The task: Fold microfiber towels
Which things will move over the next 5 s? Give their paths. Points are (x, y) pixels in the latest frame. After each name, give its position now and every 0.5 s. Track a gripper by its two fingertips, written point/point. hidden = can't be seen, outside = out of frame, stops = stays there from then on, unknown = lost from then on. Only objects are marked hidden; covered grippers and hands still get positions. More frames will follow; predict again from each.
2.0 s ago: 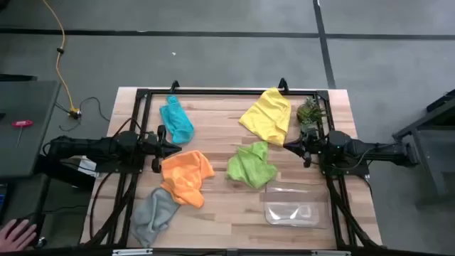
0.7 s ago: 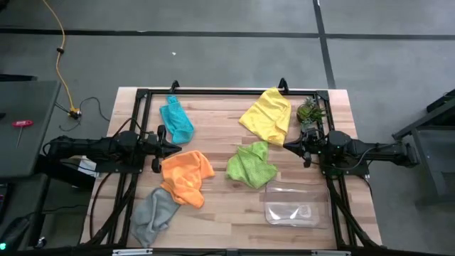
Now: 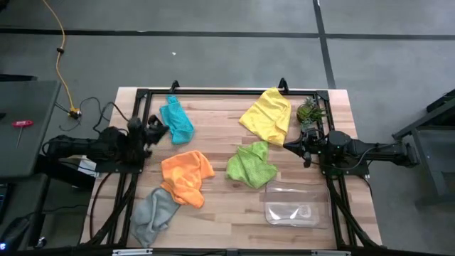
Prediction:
green microfiber towel: (252, 166) (252, 166) (252, 166) (252, 166) (252, 166) (251, 166) (251, 166) (250, 166) (253, 156) (246, 147) (243, 162)
robot's left gripper: (170, 126)/(170, 126) (198, 127)/(198, 127) (214, 138)/(214, 138) (209, 135)/(209, 135) (204, 140)/(204, 140) (204, 140)/(204, 140) (204, 138)/(204, 138) (205, 134)/(205, 134) (210, 127)/(210, 127) (215, 127)/(215, 127) (223, 147)/(224, 150)
robot's right gripper: (283, 146)/(283, 146) (283, 146)/(283, 146) (291, 125)/(291, 125) (276, 146)/(276, 146) (274, 164)/(278, 160) (272, 165)/(275, 162) (273, 165)/(275, 164) (271, 161)/(271, 161) (259, 141)/(259, 141) (255, 134)/(255, 134) (252, 167)/(252, 167)

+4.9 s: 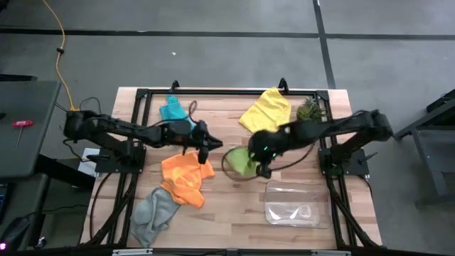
green microfiber towel: (242, 161) (243, 163) (244, 164) (244, 164) (244, 163) (243, 162) (242, 162) (242, 161) (238, 139) (238, 126) (242, 131)
robot's left gripper: (223, 144)/(223, 146) (235, 149)/(236, 155) (240, 150)/(241, 153) (236, 152)/(236, 154) (232, 146)/(232, 146) (230, 145)/(231, 150) (230, 145)/(232, 153) (233, 148)/(234, 150) (230, 122)/(230, 122) (226, 104)/(226, 104) (226, 113)/(226, 113)
robot's right gripper: (253, 162)/(253, 162) (252, 171)/(252, 171) (251, 169)/(251, 169) (249, 168)/(249, 168) (249, 166)/(249, 166) (248, 162)/(248, 162) (248, 162)/(248, 162) (247, 162)/(247, 162) (257, 145)/(257, 145) (269, 113)/(269, 113) (268, 120)/(268, 120)

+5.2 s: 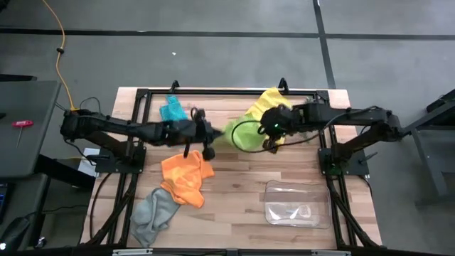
green microfiber towel: (244, 133) (233, 143) (228, 146) (226, 144) (226, 143) (226, 142) (226, 141) (225, 141) (224, 141) (228, 144) (234, 149)
robot's left gripper: (224, 134)/(224, 134) (209, 159)/(209, 159) (203, 149)/(203, 149) (196, 136)/(196, 136) (197, 137)/(197, 137) (196, 136)/(196, 136) (190, 133)/(193, 134) (186, 122)/(193, 126) (191, 126)/(195, 131) stops
robot's right gripper: (264, 134)/(264, 134) (265, 165)/(265, 165) (257, 143)/(257, 143) (253, 129)/(253, 129) (258, 126)/(258, 126) (257, 126)/(257, 126) (255, 125)/(259, 122) (256, 132)/(263, 126) (252, 145)/(261, 143) (252, 146)/(258, 145) (272, 161)/(272, 161)

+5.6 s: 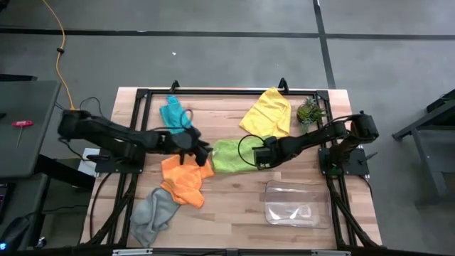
robot's left gripper: (211, 146)/(214, 150) (216, 162)/(216, 162) (226, 157)/(226, 157) (217, 143)/(217, 143) (207, 127)/(207, 127) (205, 127)/(205, 127) (204, 126)/(204, 126) (204, 126)/(204, 126) (205, 134)/(205, 134) (196, 127)/(196, 127) (197, 126)/(197, 126)
robot's right gripper: (272, 159)/(272, 159) (275, 160)/(275, 160) (280, 161)/(280, 161) (281, 155)/(281, 155) (253, 158)/(253, 158) (243, 163)/(243, 163) (235, 166)/(235, 166) (229, 164)/(233, 163) (252, 154)/(261, 151) (250, 159)/(258, 157) (247, 165)/(255, 163)

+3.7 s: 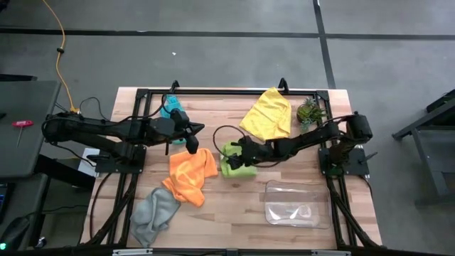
green microfiber towel: (239, 159) (239, 159) (239, 159) (239, 159) (246, 157) (266, 152) (287, 163) (301, 193) (289, 199) (284, 201) (284, 203)
robot's left gripper: (204, 126)/(204, 126) (201, 131)/(201, 131) (196, 126)/(196, 126) (197, 126)/(197, 126) (197, 123)/(197, 123) stops
robot's right gripper: (227, 160)/(233, 158) (251, 156)/(259, 153) (249, 163)/(258, 161) (248, 163)/(256, 162) (257, 160)/(257, 160) (271, 150)/(271, 150) (297, 156)/(297, 156) (307, 192)/(307, 192) (291, 192)/(291, 192) (285, 195)/(285, 195) (283, 203)/(283, 203)

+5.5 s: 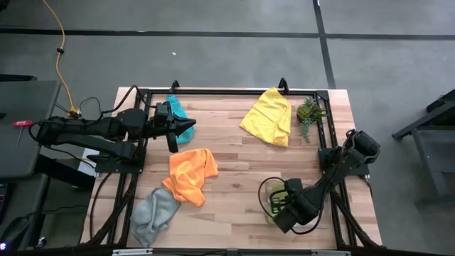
robot's left gripper: (196, 122)/(196, 122) (196, 122)/(196, 122) (196, 122)/(196, 122) (195, 120)/(195, 120) (197, 127)/(197, 127) (197, 121)/(197, 124) (200, 120)/(201, 127) (202, 110)/(204, 117) (221, 113)/(224, 118) (219, 109)/(220, 110) (182, 105)/(182, 105)
robot's right gripper: (293, 203)/(293, 203) (296, 209)/(296, 209) (296, 209)/(302, 208) (283, 191)/(292, 187) (260, 157)/(265, 151) (249, 141)/(252, 133) (249, 136)/(252, 129) (249, 131)/(253, 125) stops

